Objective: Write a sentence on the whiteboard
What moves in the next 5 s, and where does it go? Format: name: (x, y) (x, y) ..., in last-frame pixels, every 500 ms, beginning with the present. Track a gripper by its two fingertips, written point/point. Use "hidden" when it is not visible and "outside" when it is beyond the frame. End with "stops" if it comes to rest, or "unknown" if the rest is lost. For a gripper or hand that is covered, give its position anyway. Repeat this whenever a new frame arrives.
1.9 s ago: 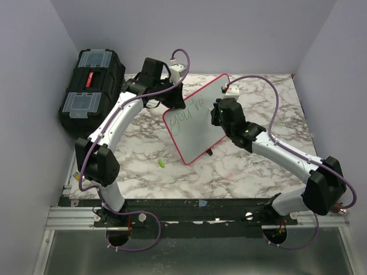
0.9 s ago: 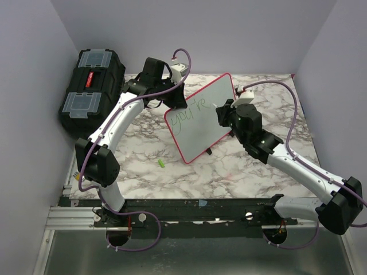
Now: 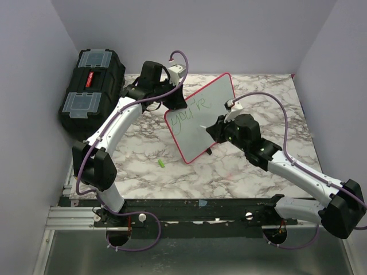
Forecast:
white marker pen: (211, 130) (207, 134) (202, 138) (198, 138) (195, 137) (195, 134) (195, 130) (193, 124) (194, 125) (197, 131) (202, 137)
robot's right gripper: (207, 128)/(209, 128) (204, 133)/(205, 133) (197, 139)/(198, 138) (194, 136)/(195, 136) (191, 136)/(192, 135) (190, 139)/(192, 138) (193, 134)/(195, 134) (189, 120)/(190, 120) (190, 122)/(191, 121) (193, 129)/(194, 129) (197, 135)/(199, 134)

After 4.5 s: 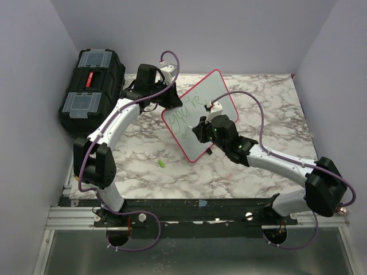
white marker pen: (197, 131) (202, 137) (201, 129) (201, 127) (203, 130) (205, 129) (205, 126) (201, 124) (200, 125) (201, 129) (205, 131)
robot's right gripper: (193, 129)/(194, 129) (198, 135)/(199, 134) (197, 127)/(199, 126) (197, 125)/(198, 125) (198, 129)/(199, 129) (201, 128)/(203, 128) (200, 123)/(201, 123) (195, 121)/(197, 121) (195, 123)/(196, 123) (197, 128)/(199, 128) (201, 130)/(202, 129)

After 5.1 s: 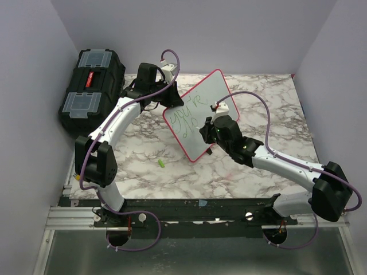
white marker pen: (205, 131) (210, 127) (212, 124) (209, 122) (208, 124) (209, 126) (208, 124) (205, 119) (205, 119) (210, 119) (211, 120)
robot's right gripper: (201, 129)/(202, 129) (206, 125)/(207, 125) (208, 122)/(209, 122) (205, 120)/(206, 120) (203, 122)/(204, 121) (205, 126)/(206, 126) (204, 122)/(205, 122) (199, 117)/(201, 116) (201, 117)/(202, 117) (205, 117)/(206, 117) (207, 117)/(208, 117)

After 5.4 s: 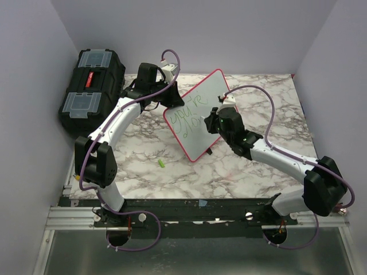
white marker pen: (210, 121) (212, 123) (213, 124) (212, 120) (212, 116) (214, 119) (215, 122) (219, 118) (220, 113) (219, 109) (215, 107)
robot's right gripper: (206, 119)/(207, 119) (206, 119)/(207, 119) (207, 122)/(209, 122) (204, 114)/(206, 114) (207, 113)/(208, 113) (209, 118)/(210, 118) (211, 120)/(213, 120) (214, 115)/(215, 115) (218, 108)/(219, 109) (214, 107)/(215, 107) (210, 106)/(211, 106)

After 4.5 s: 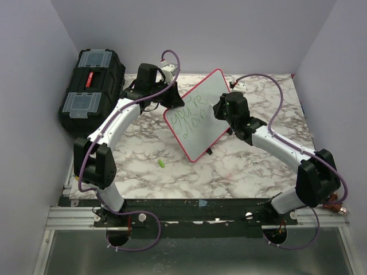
white marker pen: (219, 109) (215, 107) (214, 113) (216, 113) (216, 111) (216, 109) (218, 112) (220, 117) (220, 119) (219, 118) (224, 121)
robot's right gripper: (214, 107)/(216, 107) (210, 105)/(211, 106) (209, 112)/(211, 112) (212, 112)/(213, 112) (212, 106)/(213, 107) (212, 106)/(213, 106) (212, 108)/(213, 108) (215, 116)/(216, 116) (214, 118)/(215, 118) (210, 117)/(212, 117) (221, 120)/(222, 120)

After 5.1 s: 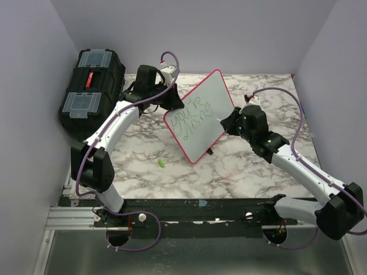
white marker pen: (227, 123) (222, 136) (215, 140) (208, 141) (206, 143) (205, 145) (204, 147) (205, 150) (207, 148) stops
robot's right gripper: (222, 122)/(224, 122) (217, 135)/(218, 135) (211, 138)/(212, 138) (203, 140)/(204, 139) (202, 142)/(203, 142) (201, 143)/(202, 143) (198, 145)/(199, 145) (200, 149)/(201, 148) (203, 146)/(204, 145) (202, 143)/(203, 142) (202, 143)/(203, 143)

